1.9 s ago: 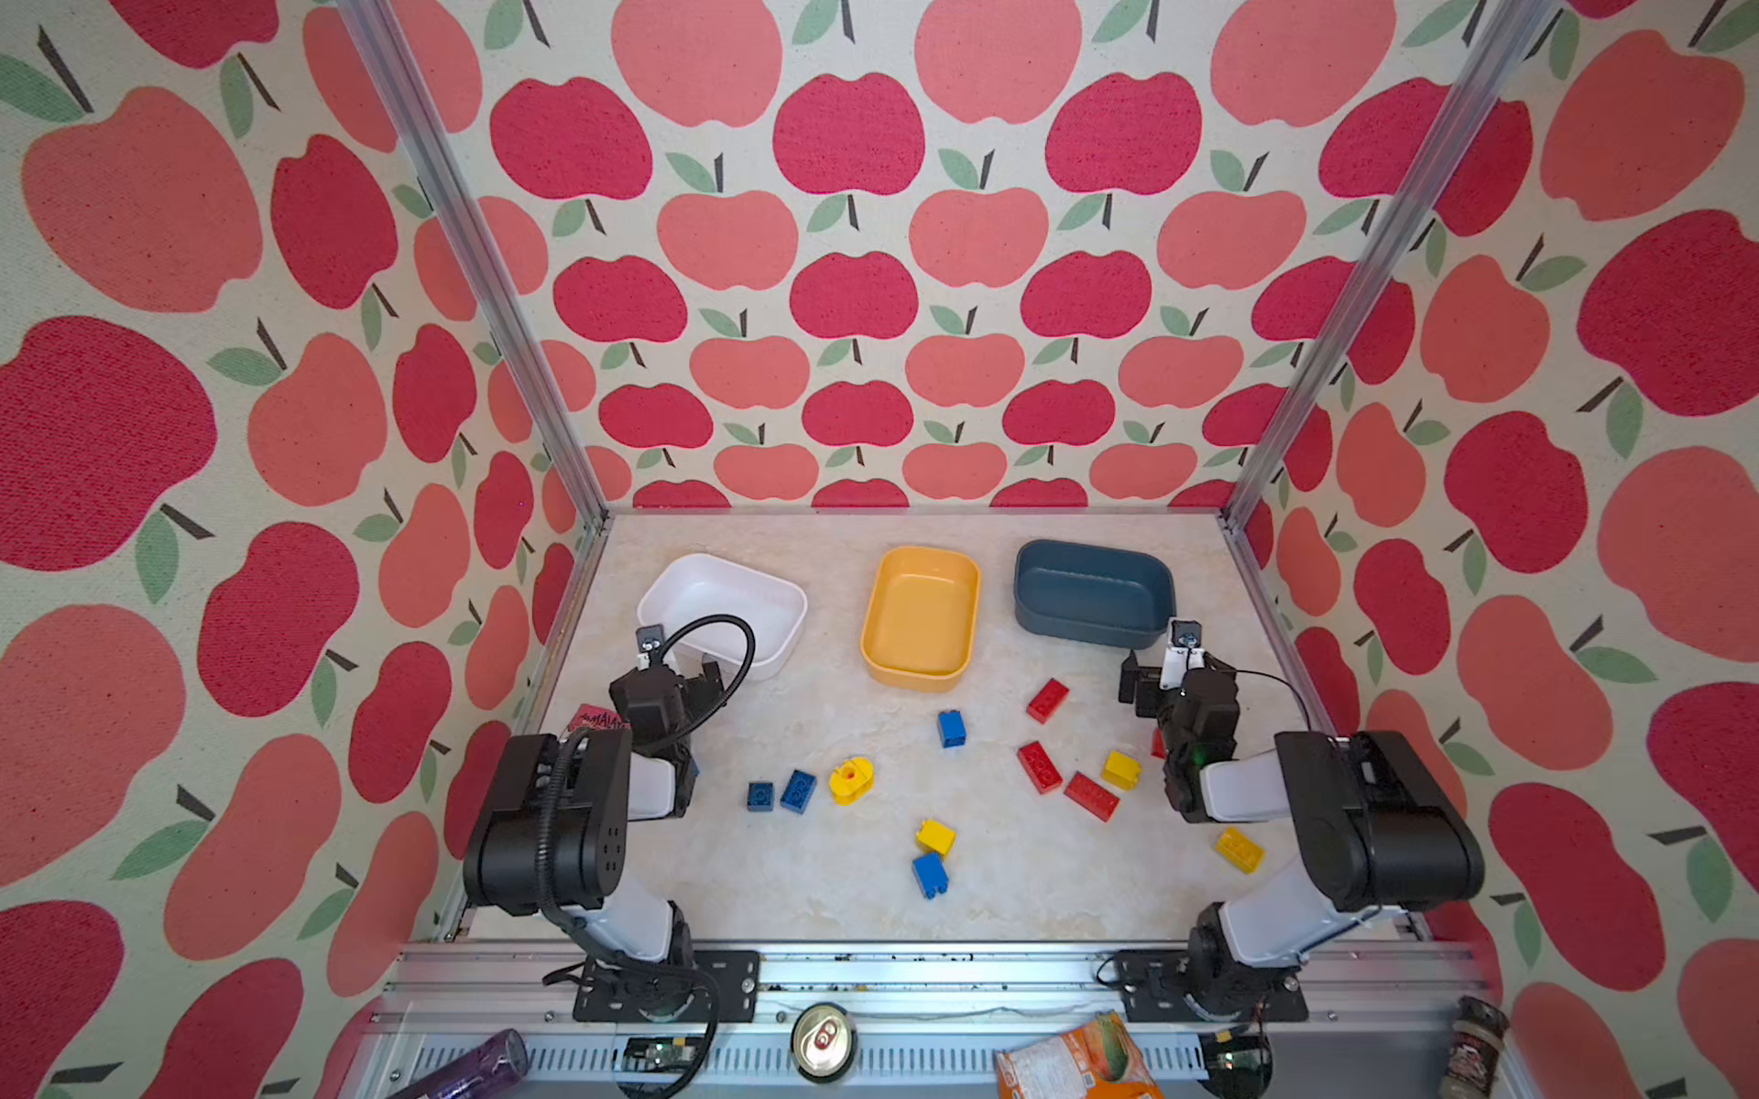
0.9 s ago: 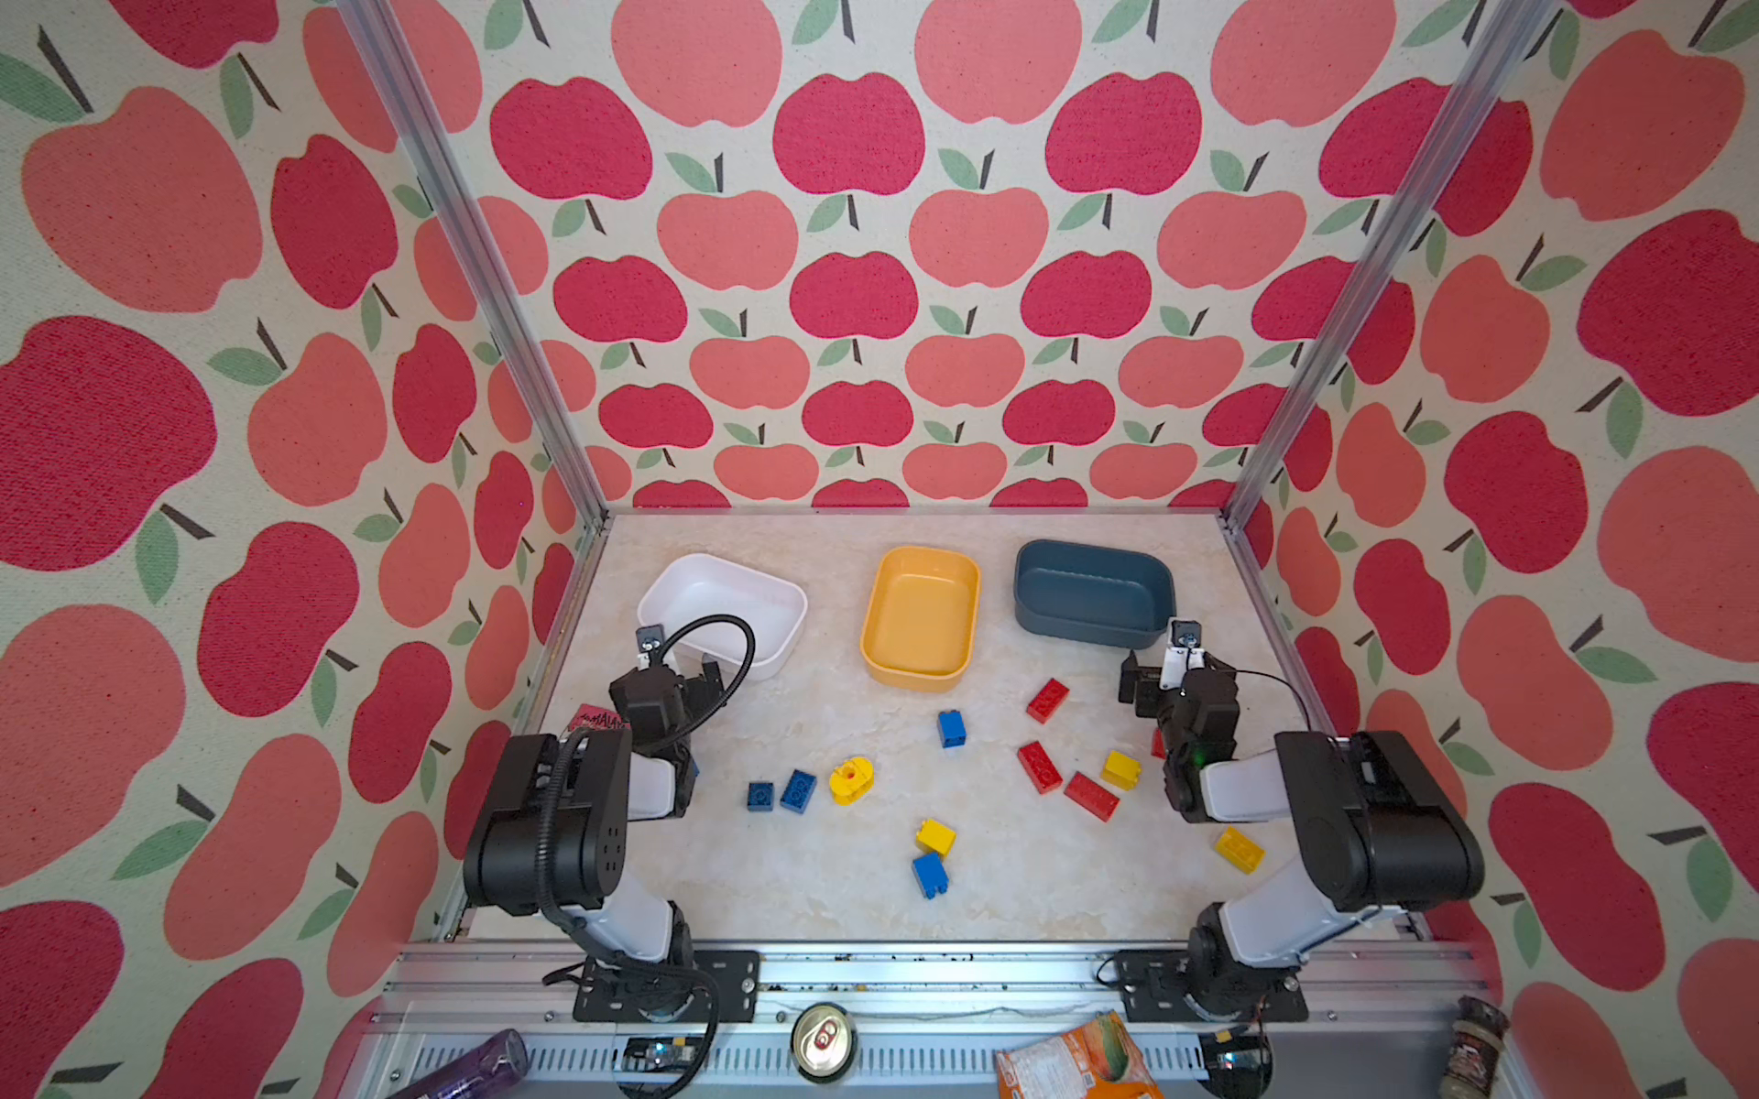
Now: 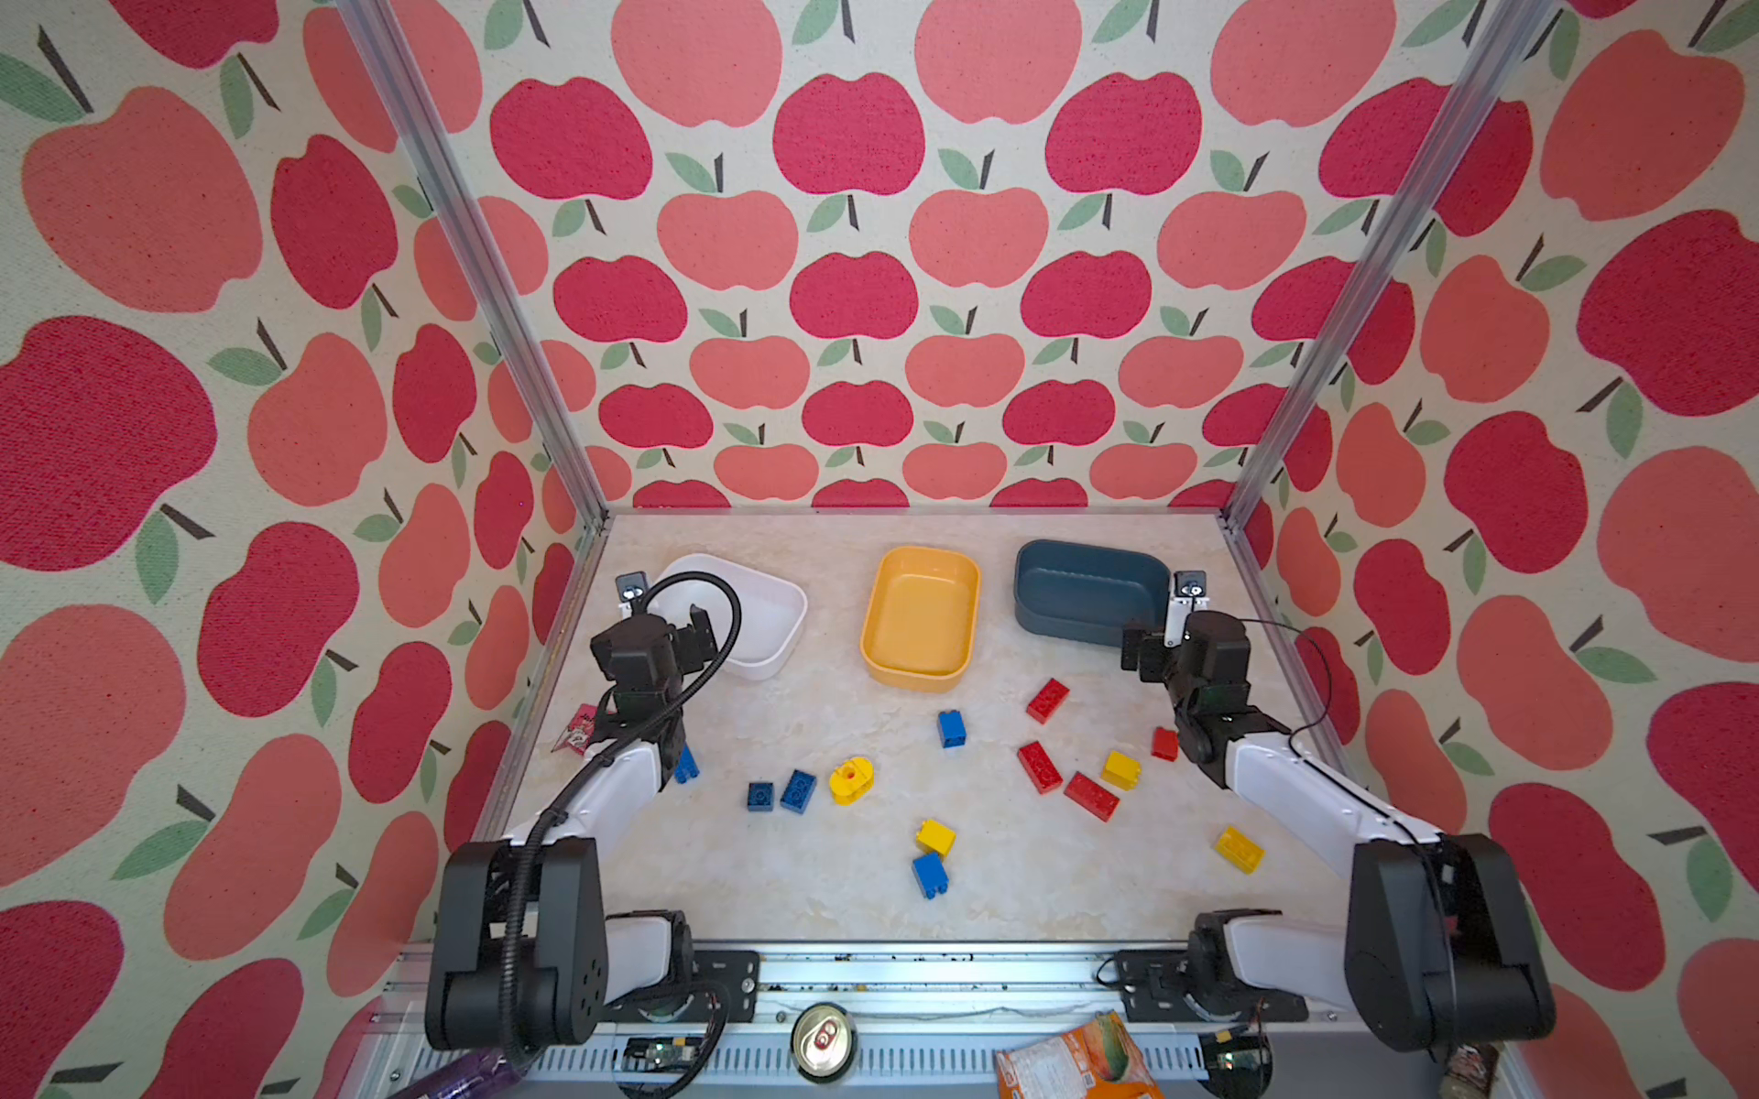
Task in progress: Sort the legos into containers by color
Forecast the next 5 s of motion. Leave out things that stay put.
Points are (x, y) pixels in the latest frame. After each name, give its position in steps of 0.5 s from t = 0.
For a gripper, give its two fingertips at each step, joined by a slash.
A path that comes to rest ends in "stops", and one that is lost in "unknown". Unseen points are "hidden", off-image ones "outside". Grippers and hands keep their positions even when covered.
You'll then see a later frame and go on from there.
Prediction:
white plastic container: (723, 615) (723, 615) (723, 615) (735, 615) (746, 615) (761, 615) (785, 610) (804, 608) (819, 611) stops
left gripper: (673, 629)/(709, 643) (671, 604)/(695, 629) (684, 607)/(706, 632) (691, 604)/(709, 626) (698, 601)/(712, 620) (709, 596)/(719, 613) (735, 582)/(740, 599) (758, 574)/(761, 591) (774, 572)/(775, 593) (787, 569)/(788, 596) (792, 557)/(794, 588)
right gripper: (1124, 654)/(1160, 665) (1113, 635)/(1149, 646) (1102, 646)/(1141, 654) (1099, 645)/(1138, 653) (1096, 644)/(1135, 652) (1088, 643)/(1127, 651) (1059, 645)/(1098, 651) (1036, 648)/(1075, 654) (1038, 647)/(1076, 652) (1065, 629)/(1102, 635) (1132, 601)/(1165, 612)

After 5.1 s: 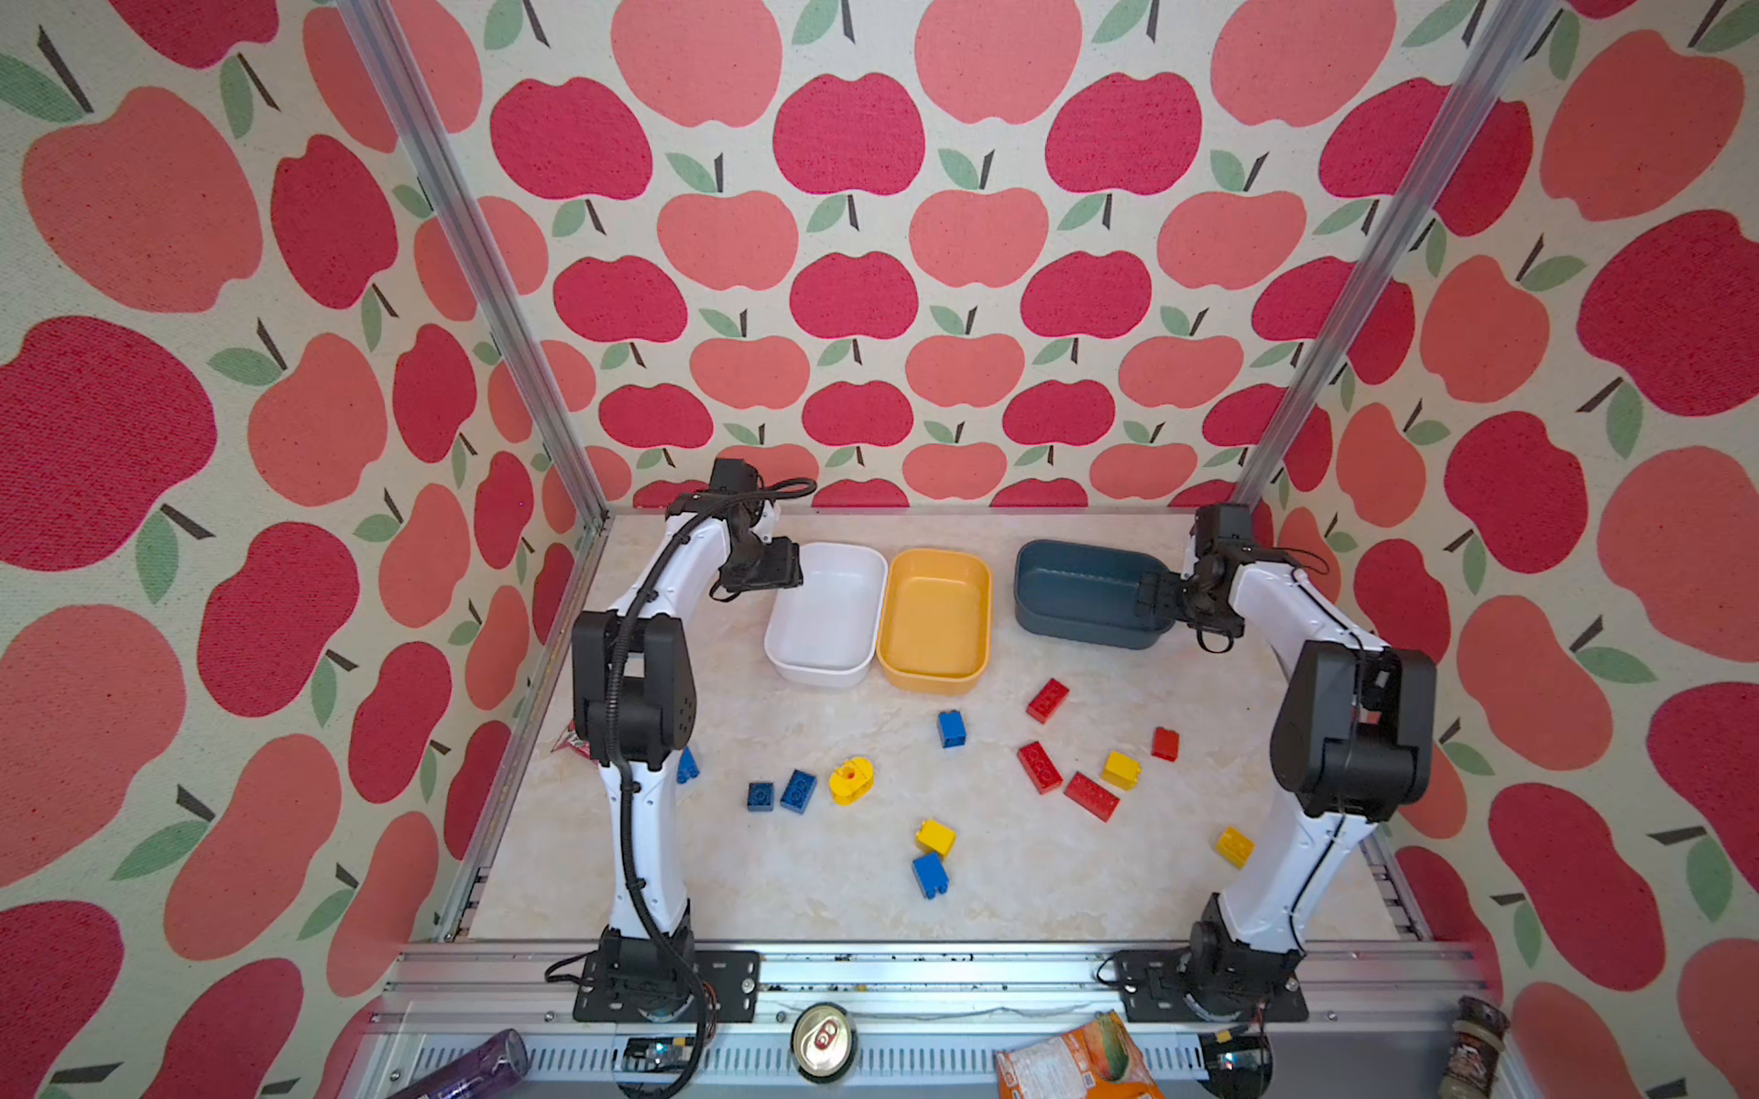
dark blue plastic container: (1094, 593) (1094, 593) (1091, 591) (1082, 591) (1069, 594) (1070, 602) (1073, 606) (1067, 614) (1056, 620) (1044, 626) (1037, 626)
left gripper: (792, 552)/(794, 582) (789, 549)/(794, 582) (783, 555)/(794, 591) (770, 555)/(783, 591) (768, 554)/(782, 590) (764, 552)/(778, 588) stops
right gripper: (1146, 599)/(1179, 613) (1154, 599)/(1187, 626) (1105, 599)/(1141, 640) (1094, 608)/(1124, 645) (1097, 611)/(1121, 641) (1107, 610)/(1127, 635) (1115, 601)/(1129, 623) (1110, 599)/(1124, 618) (1095, 597)/(1110, 615) (1080, 596)/(1097, 613) (1072, 596)/(1089, 613)

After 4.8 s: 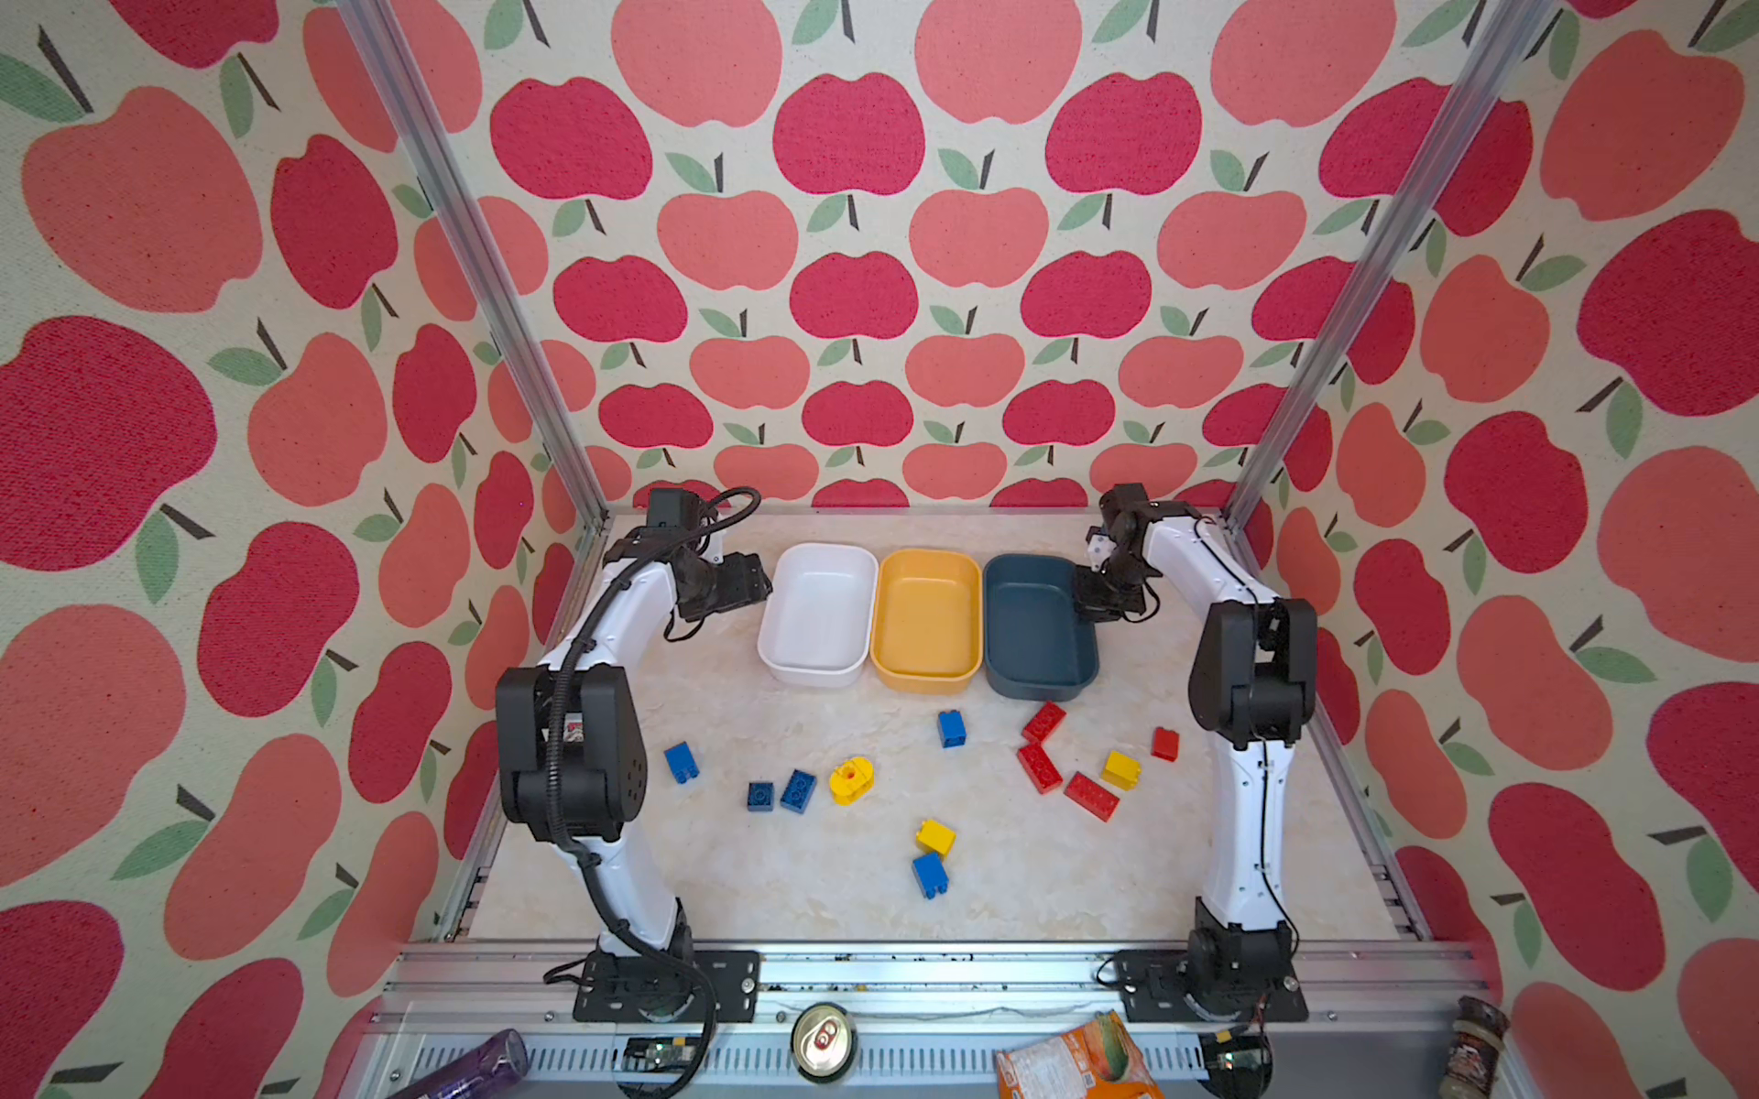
small yellow lego brick: (1121, 769) (1121, 769) (1121, 769) (1121, 769) (1121, 769) (1121, 769) (1121, 769) (1121, 769) (1121, 769) (1085, 721) (1009, 659)
left gripper: (753, 558)/(770, 593) (750, 560)/(767, 593) (748, 560)/(765, 593) (745, 558)/(764, 593) (742, 569)/(764, 604) (737, 577)/(761, 613) (737, 577)/(761, 613) (735, 577)/(760, 611) (734, 578)/(759, 611) (731, 587)/(756, 620) (727, 597)/(752, 630)
right gripper: (1075, 596)/(1091, 613) (1069, 596)/(1086, 613) (1061, 594)/(1079, 611) (1061, 593)/(1099, 607) (1091, 657)/(1146, 676) (1102, 720)/(1160, 753) (1097, 745)/(1154, 780) (1100, 752)/(1145, 780) (1104, 757)/(1139, 779) (1070, 713)/(1103, 729) (996, 654)/(1027, 665)

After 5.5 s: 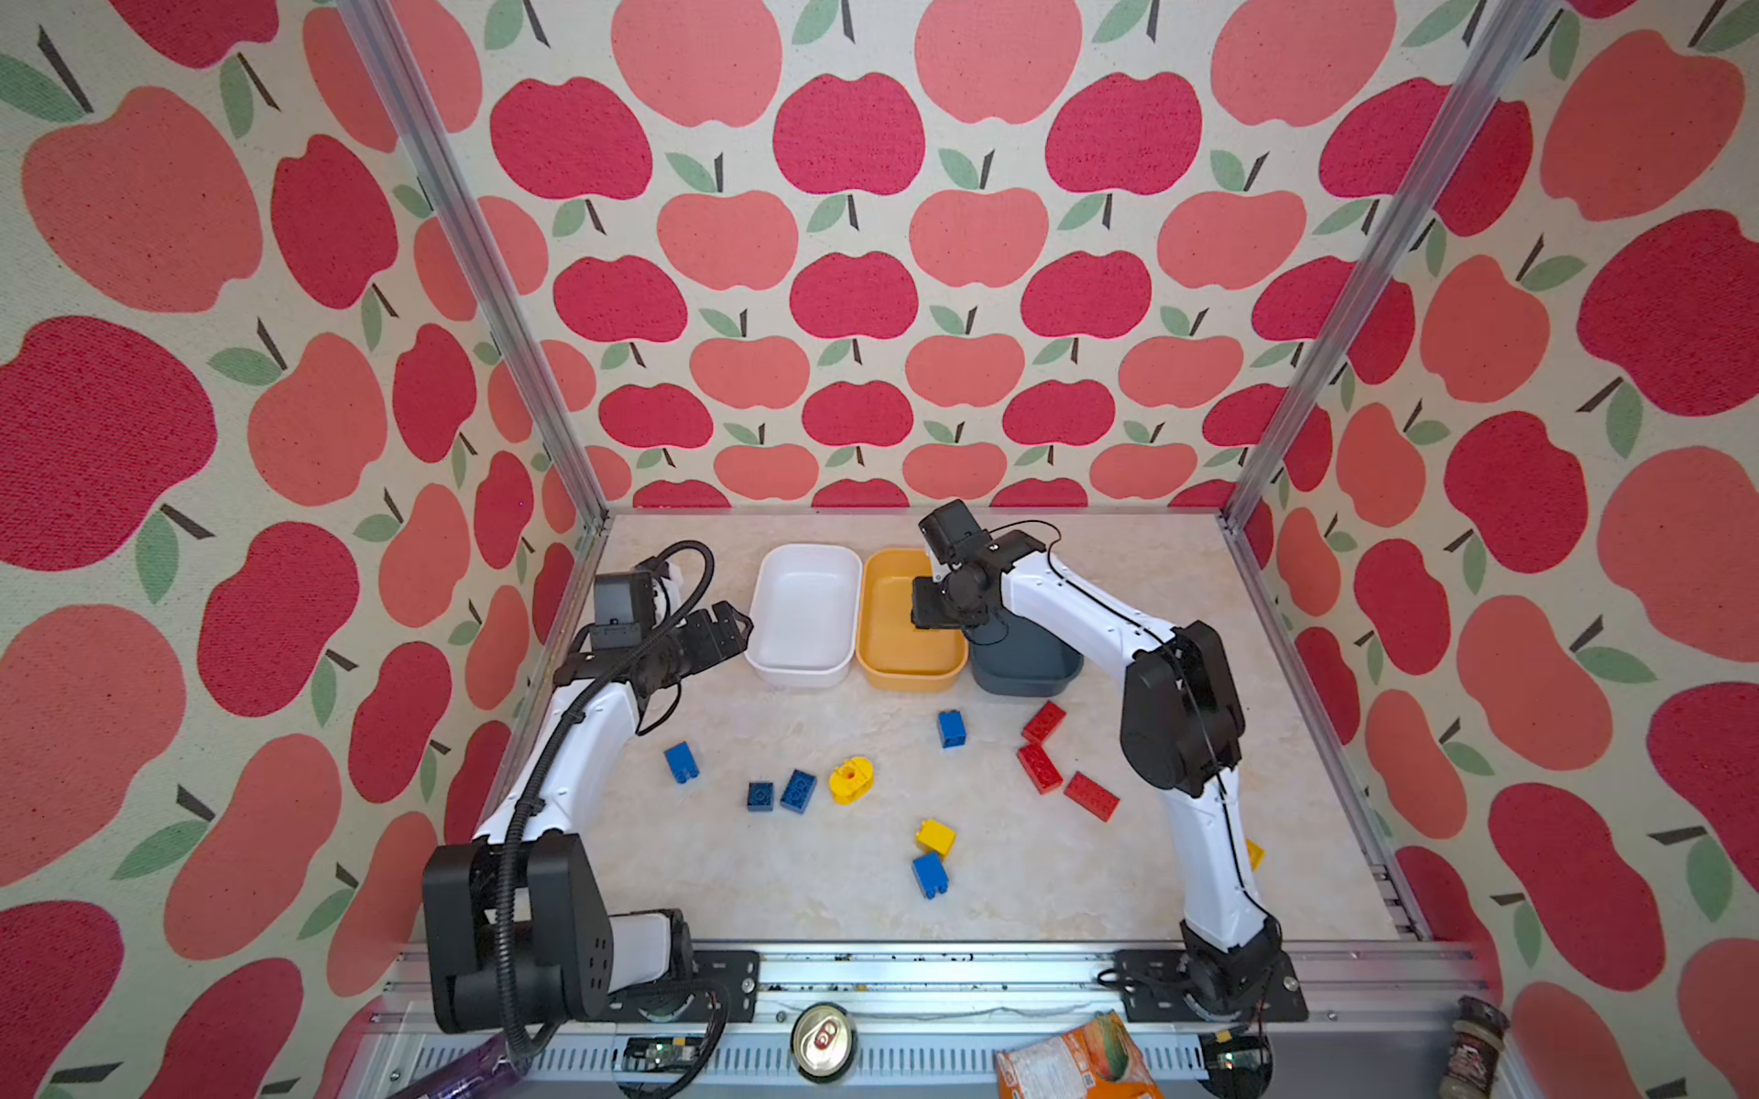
long red lego brick: (1091, 794) (1091, 794) (1091, 794) (1091, 794) (1091, 794) (1091, 794) (1091, 794) (1096, 797) (1099, 800) (1091, 740) (1058, 661)
right gripper: (915, 618)/(943, 624) (917, 622)/(953, 626) (920, 625)/(963, 628) (965, 672)/(1016, 677) (1038, 739)/(1097, 755) (1064, 759)/(1129, 793) (1062, 765)/(1130, 806) (1069, 776)/(1125, 812) (1075, 782)/(1121, 815) (1068, 724)/(1113, 752) (1036, 651)/(1080, 670)

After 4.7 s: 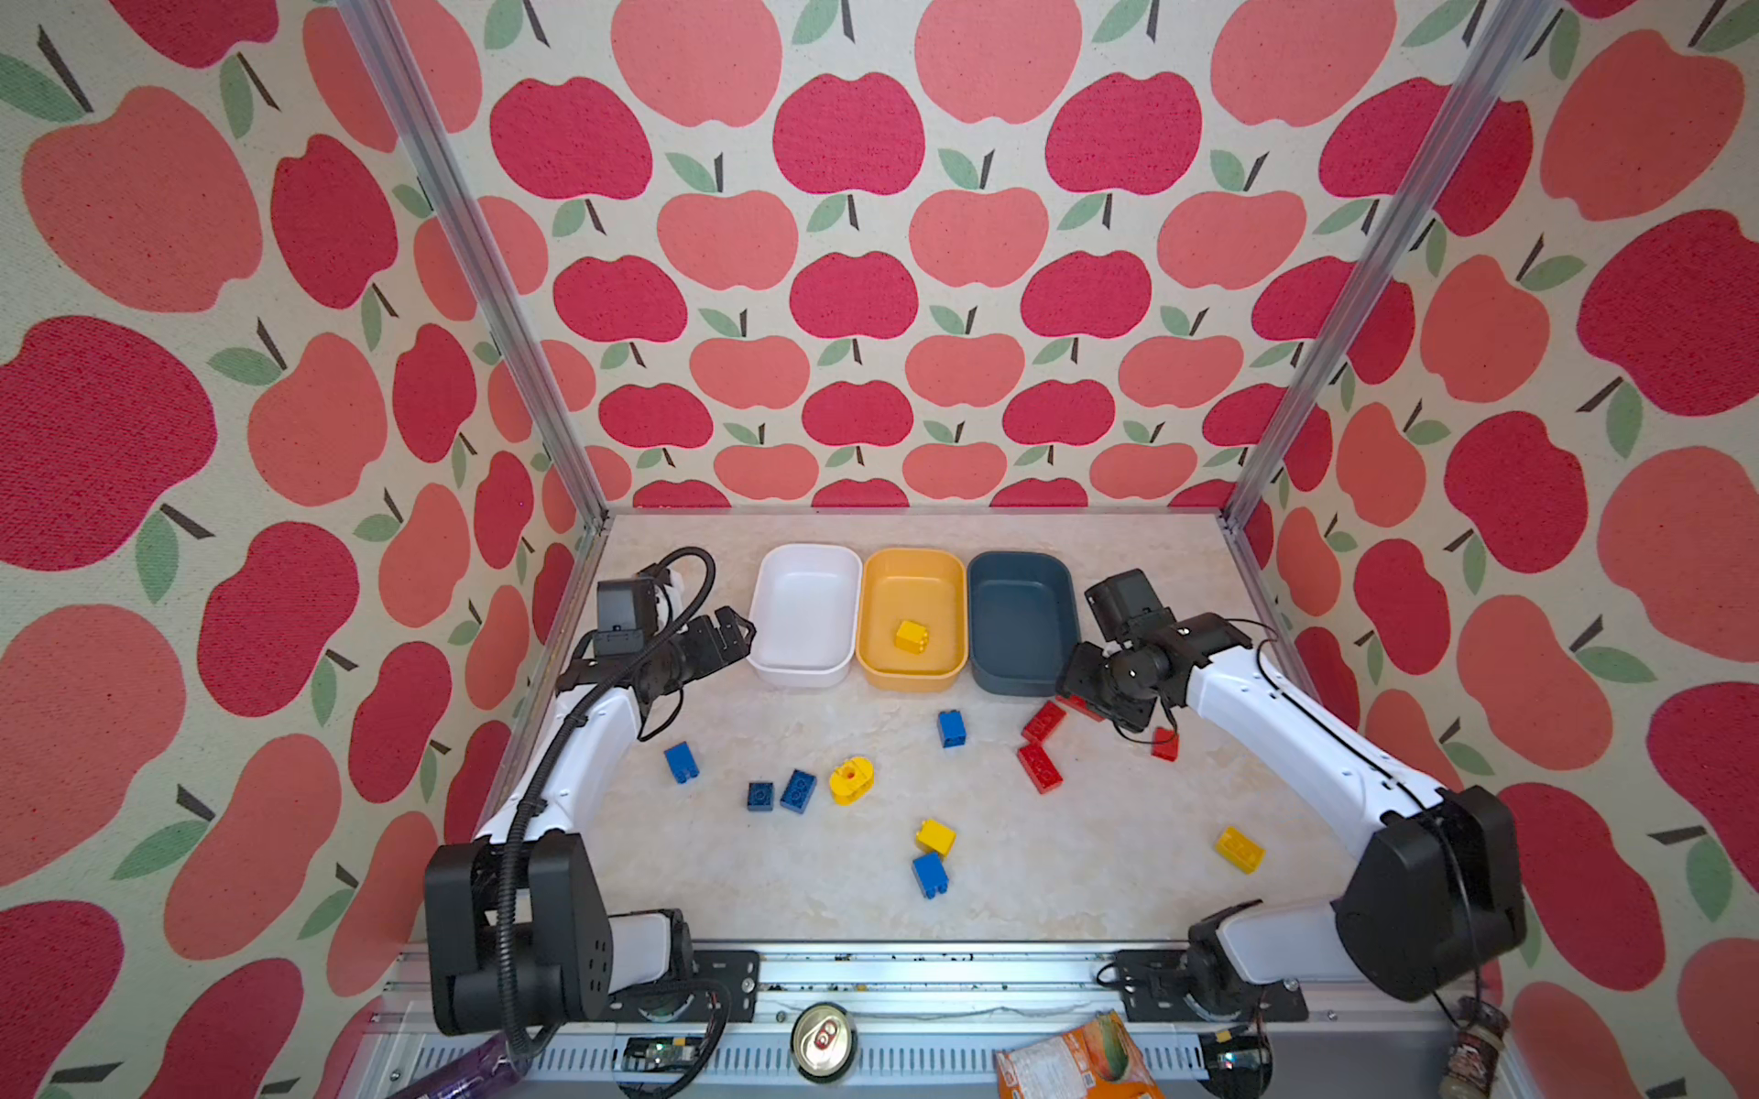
long red lego brick: (1086, 701) (1039, 635) (1021, 639) (1004, 653) stops
small red lego brick: (1165, 742) (1165, 742) (1165, 742) (1165, 742) (1165, 742) (1165, 742) (1165, 742) (1165, 742) (1165, 742) (1142, 712) (1090, 651)
right gripper: (1064, 687)/(1108, 712) (1017, 626)/(1061, 643) (999, 629)/(1043, 645) (990, 629)/(1044, 646) (1029, 640)/(1083, 656) (1079, 656)/(1131, 673) (1110, 686)/(1161, 706) (1138, 719)/(1188, 743) (1149, 731)/(1185, 748) (1128, 705)/(1159, 717) (1076, 645)/(1107, 655)

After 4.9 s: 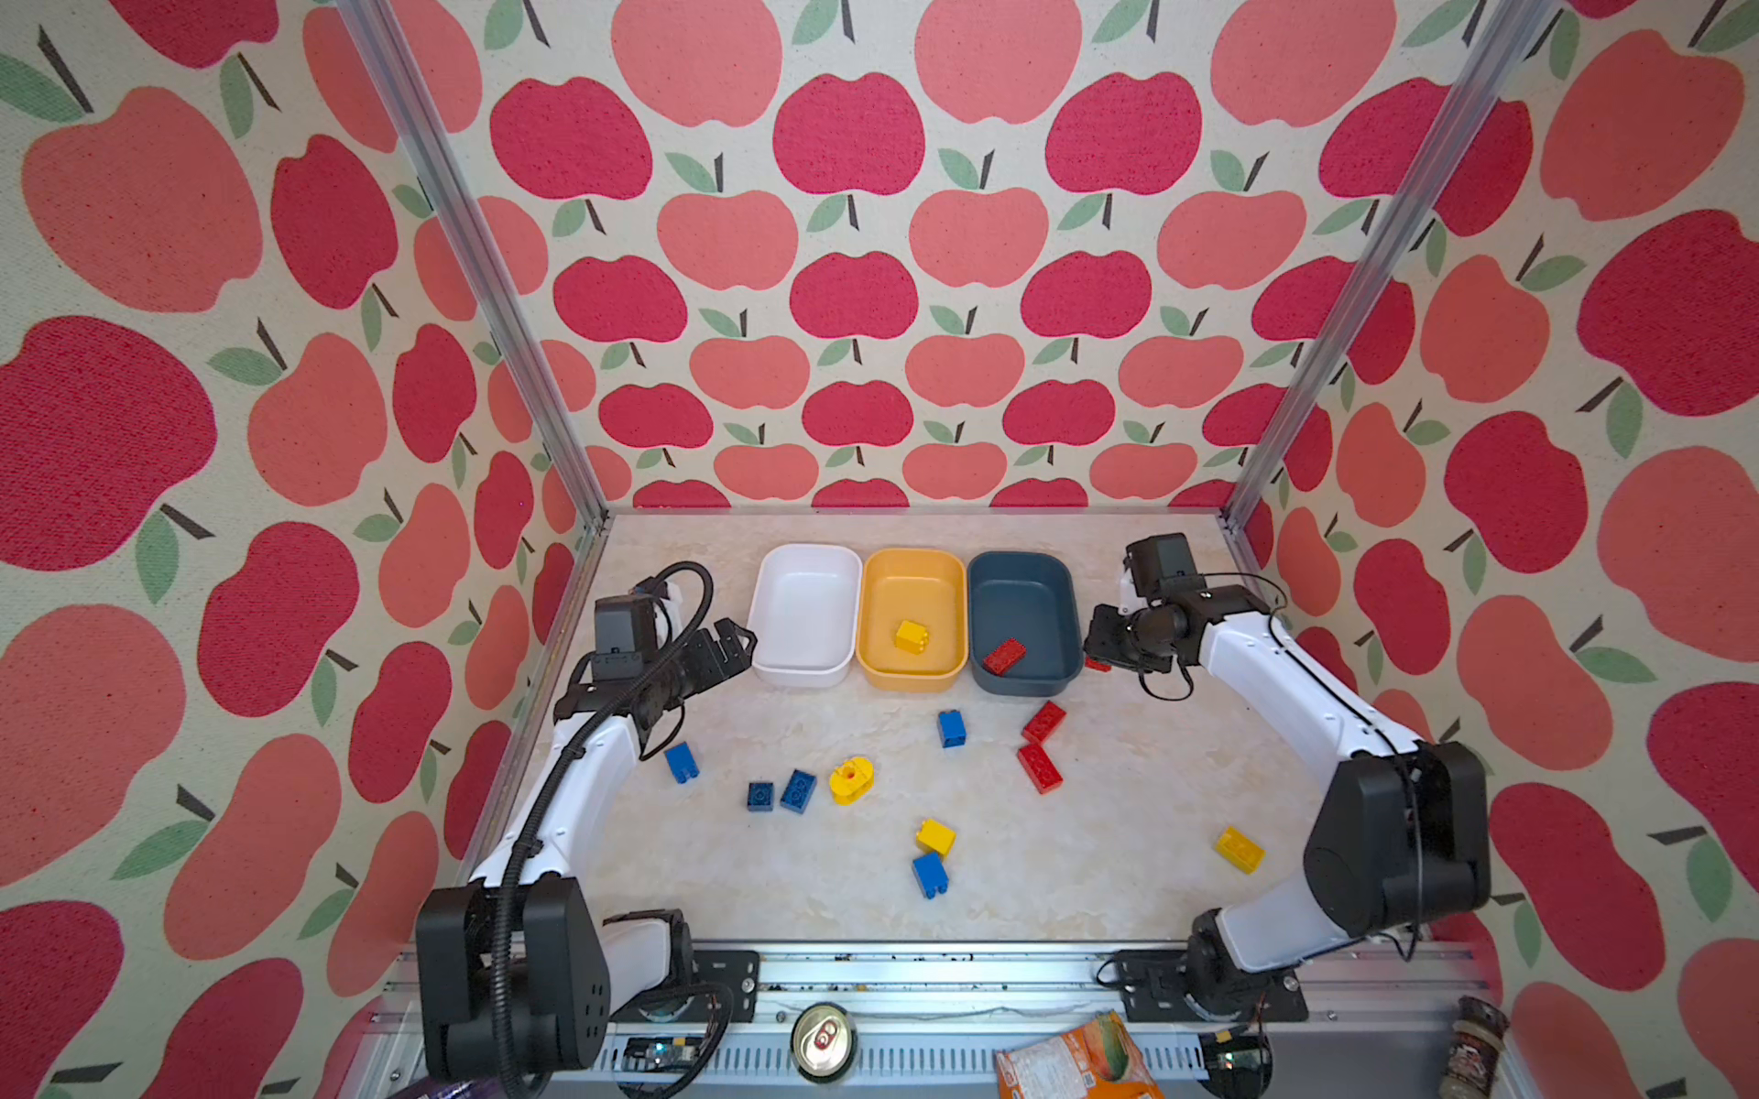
small red lego brick: (1099, 657) (1065, 635) (1045, 639) stops
left gripper: (726, 621)/(756, 654) (723, 630)/(754, 660) (723, 632)/(753, 662) (723, 632)/(753, 662) (723, 634)/(753, 664) (726, 643)/(758, 673) (728, 648)/(761, 679) stops
right gripper: (1086, 651)/(1116, 662) (1051, 627)/(1081, 636) (1036, 617)/(1074, 627) (1043, 624)/(1089, 634) (1093, 678)/(1145, 694) (1142, 742)/(1202, 771) (1179, 776)/(1247, 825) (1202, 803)/(1274, 865) (1204, 810)/(1275, 873) (1204, 818)/(1268, 876) (1209, 822)/(1260, 869)

